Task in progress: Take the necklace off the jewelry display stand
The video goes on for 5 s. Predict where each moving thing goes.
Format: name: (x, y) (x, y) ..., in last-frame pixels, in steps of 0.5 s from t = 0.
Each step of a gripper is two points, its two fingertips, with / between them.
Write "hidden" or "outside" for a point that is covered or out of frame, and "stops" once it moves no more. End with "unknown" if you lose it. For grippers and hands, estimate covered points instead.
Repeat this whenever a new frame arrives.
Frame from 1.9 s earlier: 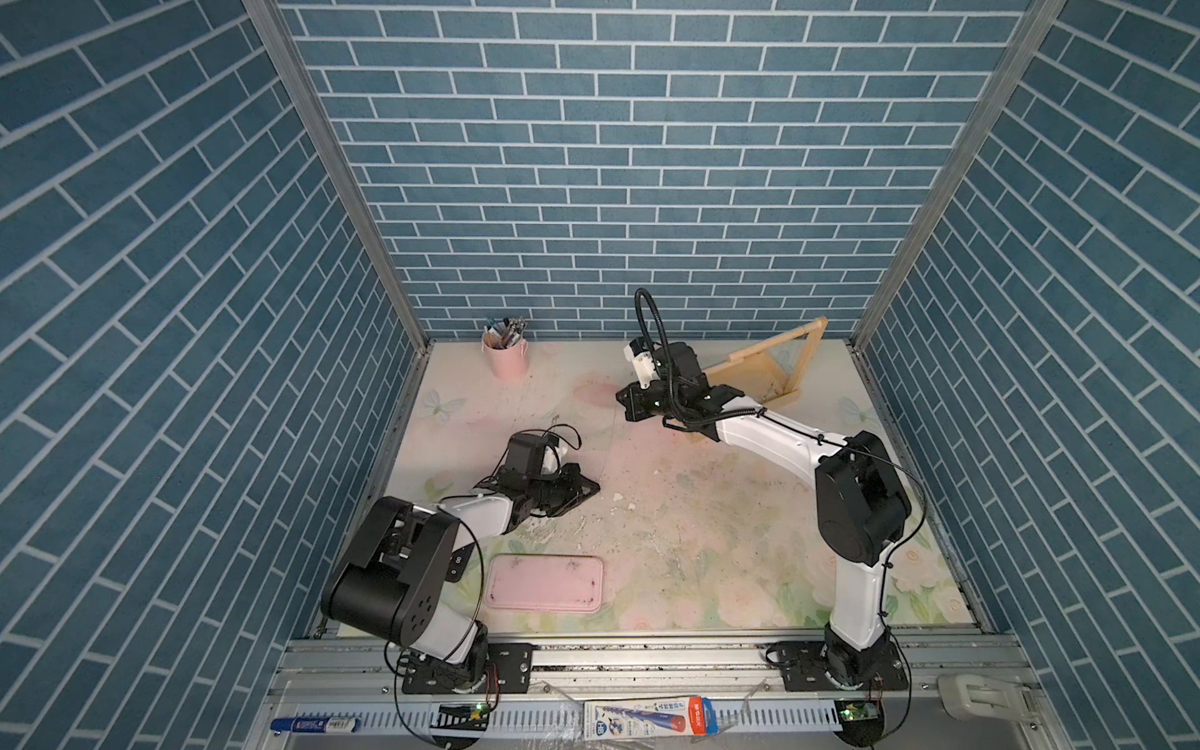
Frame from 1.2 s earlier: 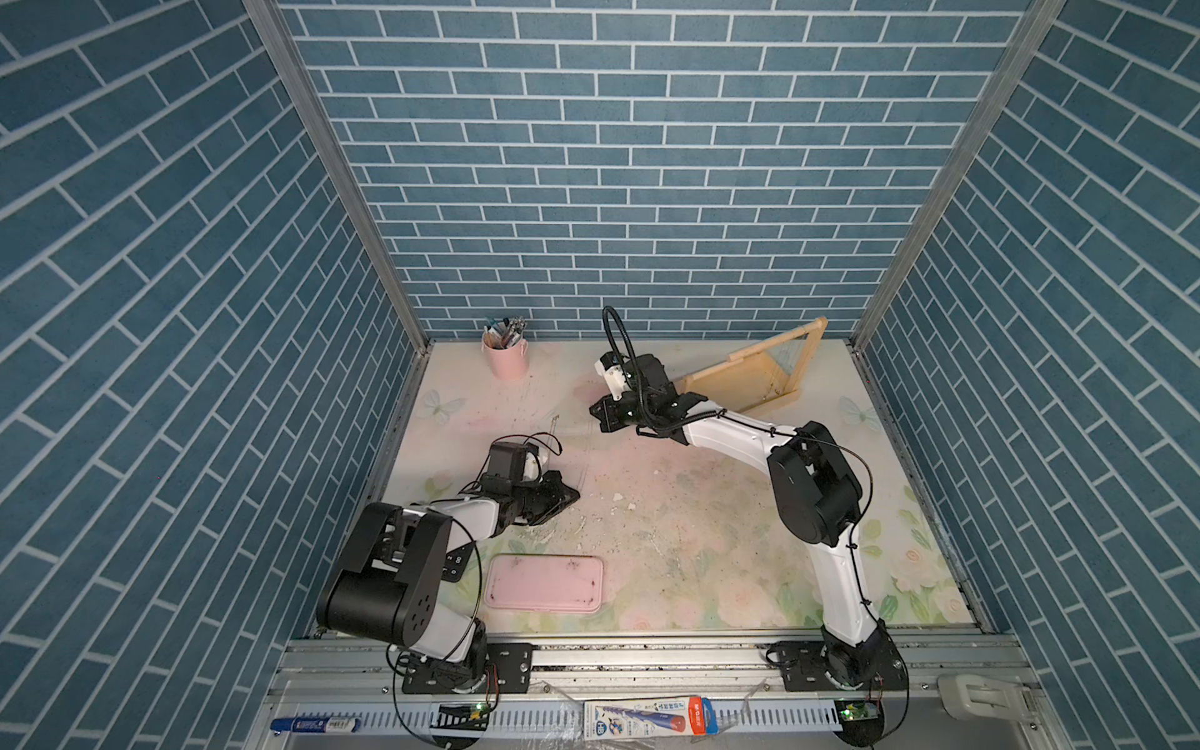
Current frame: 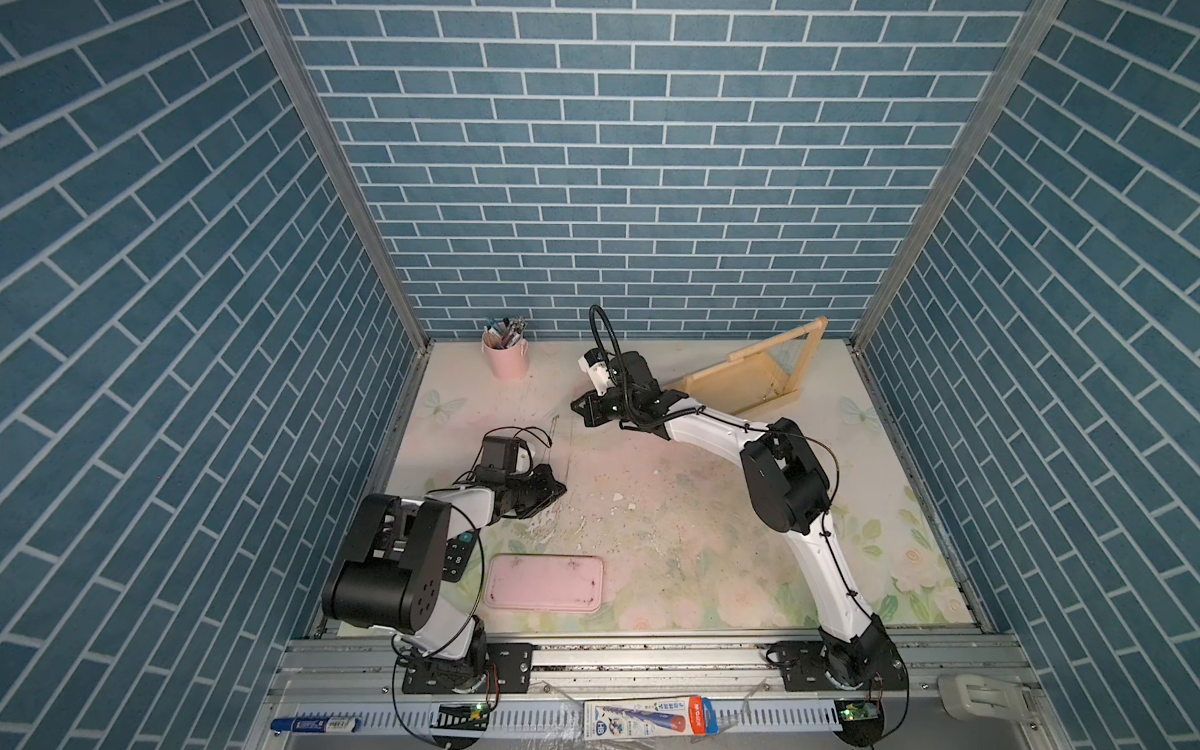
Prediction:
robot's left gripper: (565, 490)/(566, 490) (561, 492)/(562, 491) (562, 492)/(563, 492) (562, 492)/(563, 491) (561, 493)/(564, 491) (560, 493)/(564, 490) (556, 494)/(562, 490) (552, 490)/(566, 479) (558, 485)/(573, 471) (560, 487)/(577, 468) (563, 486)/(581, 465)

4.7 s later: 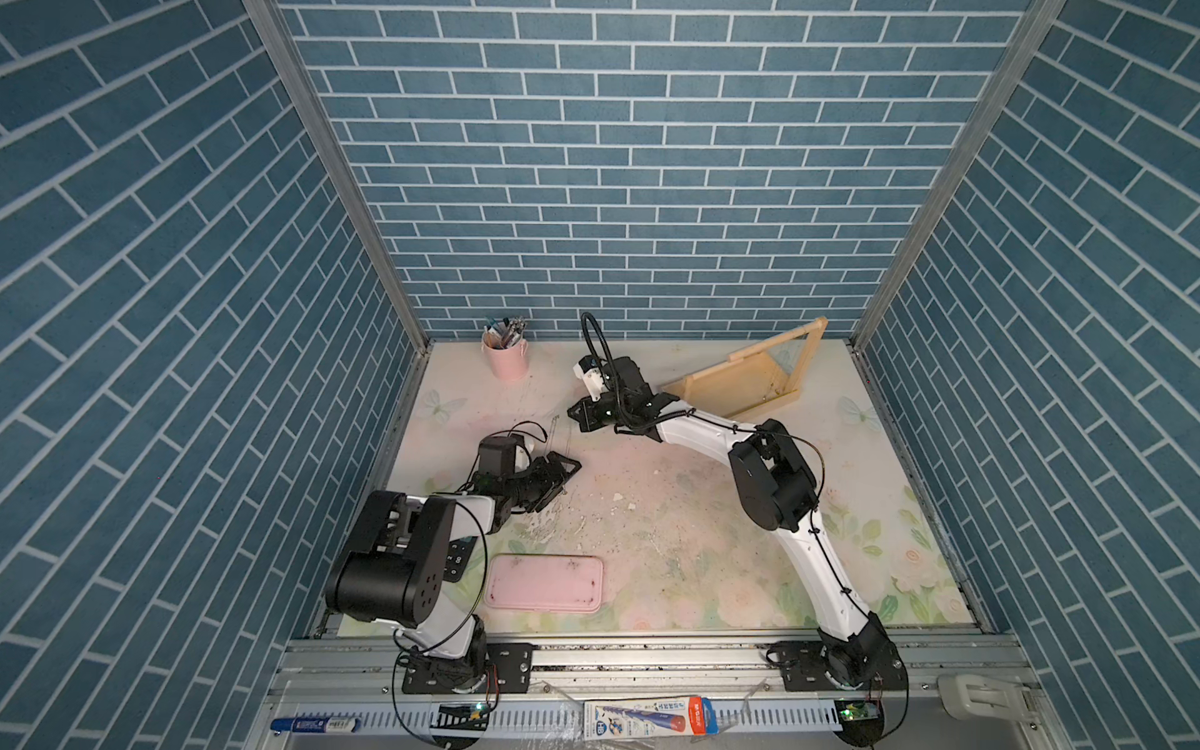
robot's left gripper: (563, 487)/(581, 466) (563, 486)/(581, 465) (562, 480)/(582, 458) (561, 474)/(583, 450) (561, 475)/(583, 450) (561, 475)/(583, 451) (561, 476)/(584, 451) (560, 476)/(583, 451) (560, 476)/(583, 451) (560, 476)/(583, 451) (555, 460)/(581, 440)

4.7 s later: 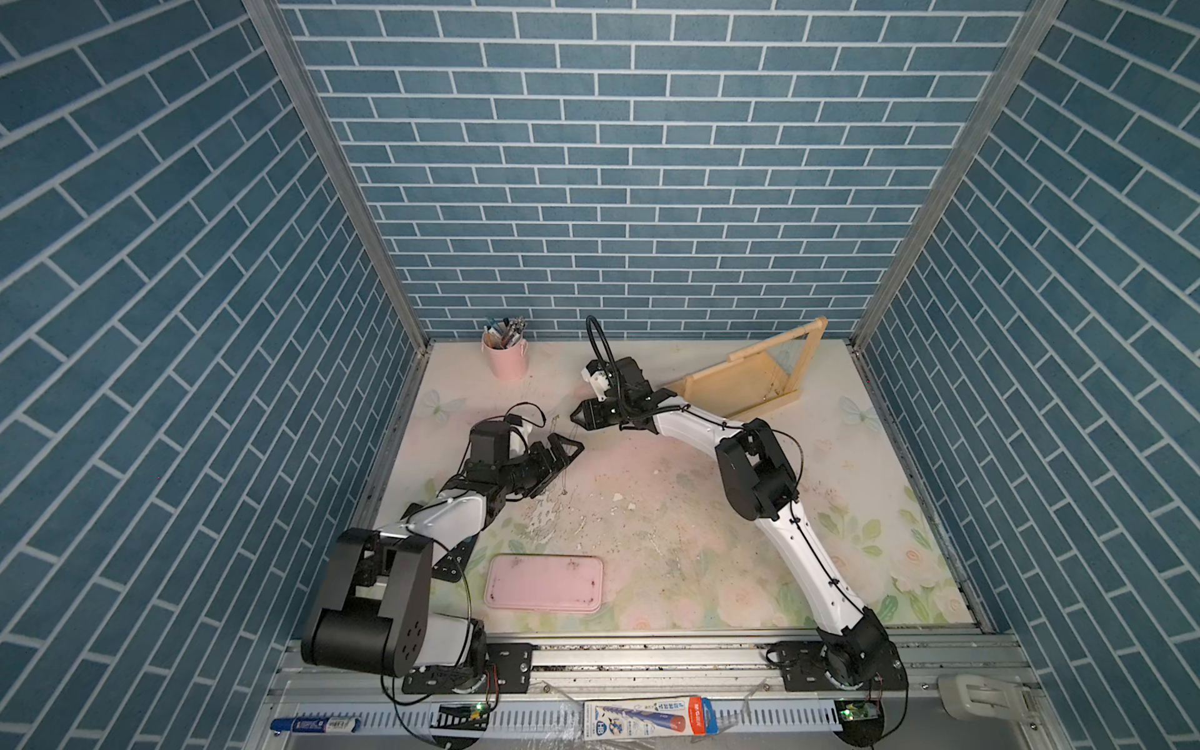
robot's left gripper: (559, 470)/(583, 447) (548, 448)/(577, 430) (538, 415)/(579, 405) (572, 376)/(623, 381) (640, 354)/(689, 370) (658, 343)/(707, 359) (668, 357)/(713, 379) (694, 353)/(738, 372) (706, 364)/(748, 381) stops
robot's right gripper: (571, 417)/(585, 414) (568, 395)/(590, 389) (613, 332)/(643, 325) (701, 320)/(736, 320) (770, 330)/(807, 338) (792, 328)/(819, 338) (781, 327)/(804, 337) (774, 334)/(796, 344) (770, 335)/(790, 343) stops

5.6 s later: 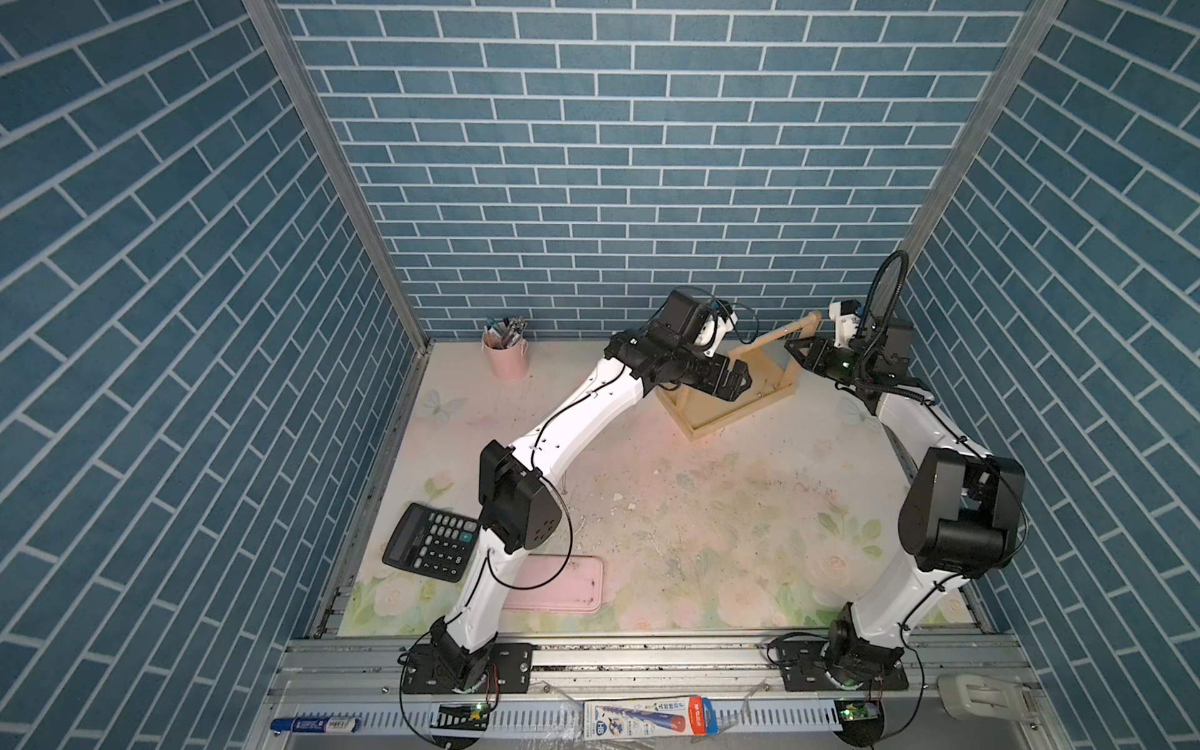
thin necklace with small pendant: (778, 362) (778, 362) (776, 363) (774, 364) (774, 363) (773, 363) (773, 362) (767, 363) (760, 363) (752, 361) (744, 355)
robot's left gripper: (708, 368)/(750, 383) (710, 369)/(751, 383) (708, 369)/(749, 382) (708, 369)/(749, 381) (708, 369)/(748, 381) (708, 372)/(748, 384) (705, 383)/(745, 393) (701, 380)/(742, 389) (690, 383)/(731, 390) (679, 378)/(722, 385) (665, 379)/(710, 386)
robot's right gripper: (786, 344)/(792, 347) (788, 338)/(794, 341) (781, 342)/(785, 344) (775, 344)/(779, 345) (778, 341)/(781, 342) (778, 340)/(779, 340) (780, 338)/(780, 338) (772, 340)/(772, 340) (762, 335)/(763, 335) (754, 326)/(755, 326) (748, 317)/(748, 317)

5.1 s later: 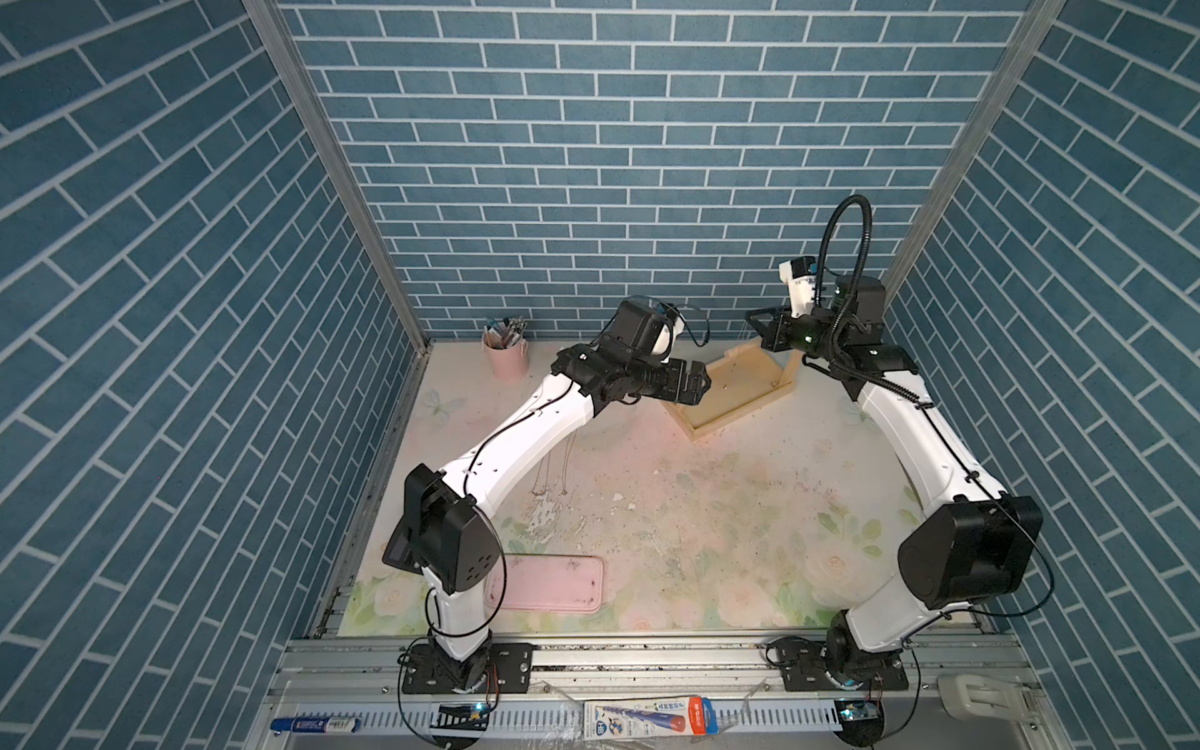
thin necklace with small pendant: (743, 354) (729, 349) (716, 349) (698, 348) (680, 347) (664, 351) (650, 360) (639, 364) (637, 347) (628, 340) (621, 341)
robot's left gripper: (664, 376)/(709, 384) (647, 372)/(694, 380) (608, 367)/(655, 369) (597, 376)/(634, 362) (621, 381)/(643, 363) (637, 381)/(645, 362) (621, 382)/(622, 360) stops
robot's right gripper: (746, 316)/(747, 316) (733, 310)/(734, 310) (719, 307)/(719, 307) (695, 311)/(696, 311) (677, 304)/(677, 303) (658, 314)/(659, 313) (649, 328)/(650, 328) (640, 327)/(640, 327) (637, 299)/(637, 299) (628, 291)/(628, 291) (619, 295)/(619, 294)

